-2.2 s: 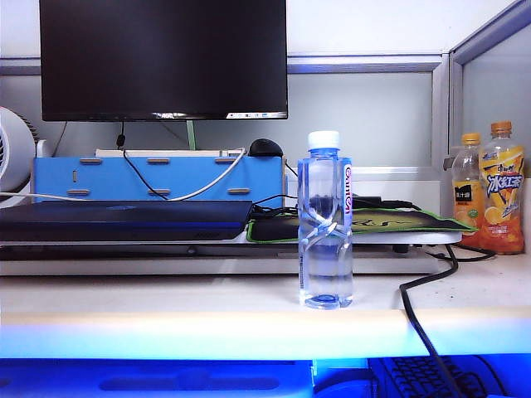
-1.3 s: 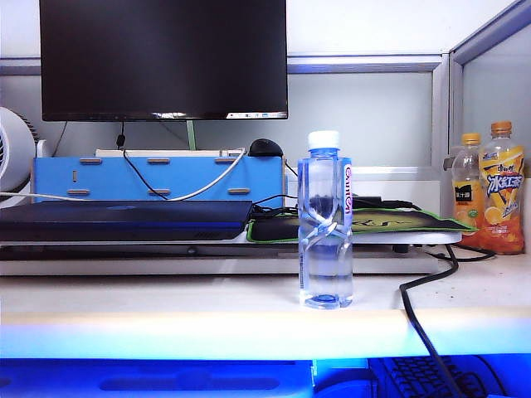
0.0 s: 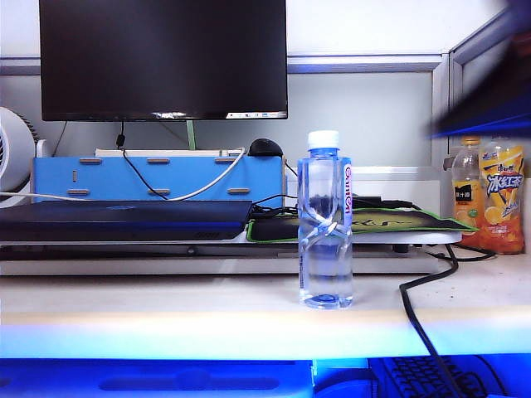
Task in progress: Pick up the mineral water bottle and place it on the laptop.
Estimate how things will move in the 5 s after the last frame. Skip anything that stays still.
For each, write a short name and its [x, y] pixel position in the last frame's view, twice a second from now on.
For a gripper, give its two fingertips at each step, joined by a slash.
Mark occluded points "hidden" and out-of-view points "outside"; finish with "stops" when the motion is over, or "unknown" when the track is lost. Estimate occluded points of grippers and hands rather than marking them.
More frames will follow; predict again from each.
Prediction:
clear mineral water bottle with white cap: [325, 223] [325, 223] [325, 223] [325, 223] [325, 223] [322, 223] [320, 218] [324, 195] [282, 96] [236, 83] [192, 101]
robot's right gripper: [433, 118]/[435, 121] [314, 101]/[316, 105] [311, 116]/[361, 149] [323, 148]/[375, 161] [296, 206]/[346, 213] [275, 210]/[323, 217] [269, 214]/[315, 222] [282, 209]/[304, 214] [244, 70]/[264, 81] [187, 34]/[207, 46] [152, 86]/[175, 91]

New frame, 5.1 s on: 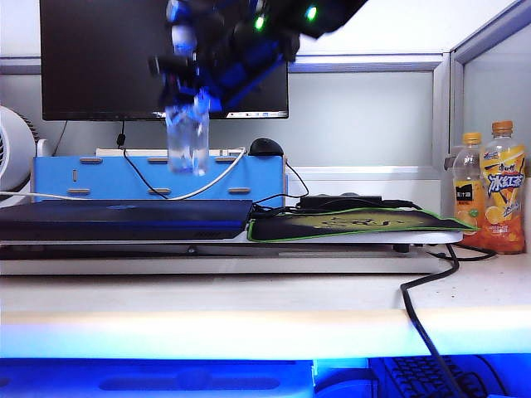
clear mineral water bottle with white cap: [187, 103] [185, 129] [182, 143] [180, 143] stops
robot's right gripper: [152, 92]/[175, 97] [149, 121]/[172, 124] [147, 138]/[170, 140] [145, 137]/[170, 139] [134, 131]/[180, 135] [134, 113]/[184, 118] [157, 38]/[207, 47] outside outside outside outside

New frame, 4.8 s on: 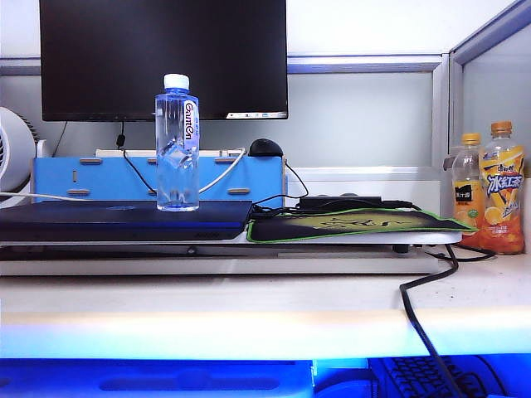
robot's right gripper: outside outside outside [465, 131]/outside [489, 215]/outside outside outside outside outside outside outside

